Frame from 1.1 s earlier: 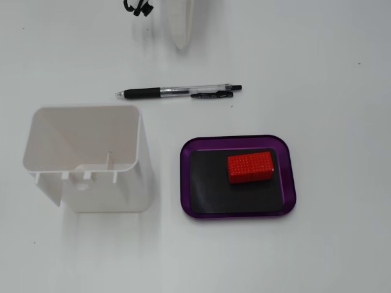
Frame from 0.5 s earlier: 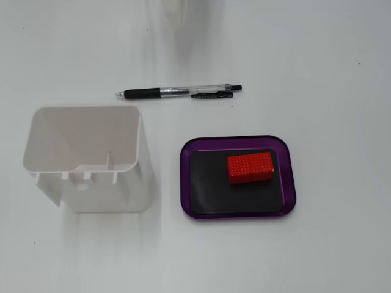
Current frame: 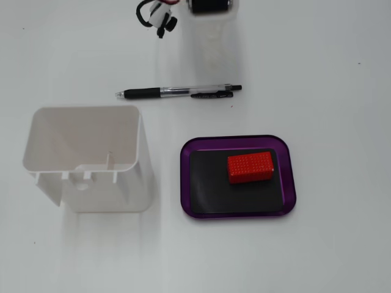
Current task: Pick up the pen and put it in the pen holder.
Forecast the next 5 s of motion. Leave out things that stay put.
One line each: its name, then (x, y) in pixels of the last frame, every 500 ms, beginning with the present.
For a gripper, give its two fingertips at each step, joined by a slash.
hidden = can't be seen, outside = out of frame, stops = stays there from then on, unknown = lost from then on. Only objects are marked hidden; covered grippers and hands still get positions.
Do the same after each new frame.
black and clear pen: (179, 92) (179, 92) (179, 91) (179, 89) (174, 70) (166, 44) hidden (143, 128) (139, 151) (118, 167) (119, 166)
white gripper: (216, 71)/(213, 60) (209, 117)/(207, 85) (201, 107)/(199, 84) (185, 99)/(185, 84) (180, 77)/(180, 67) (172, 51)/(173, 42) outside (132, 135)/(147, 126) (127, 158)/(144, 148) (117, 157)/(142, 148) outside

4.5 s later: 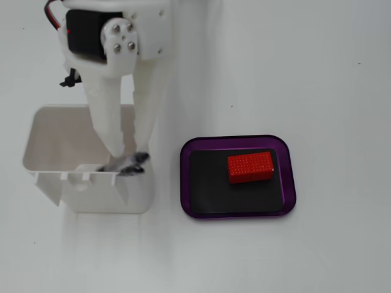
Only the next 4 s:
white gripper: (117, 157)/(142, 148) outside outside outside outside outside (178, 49)/(183, 46) stops

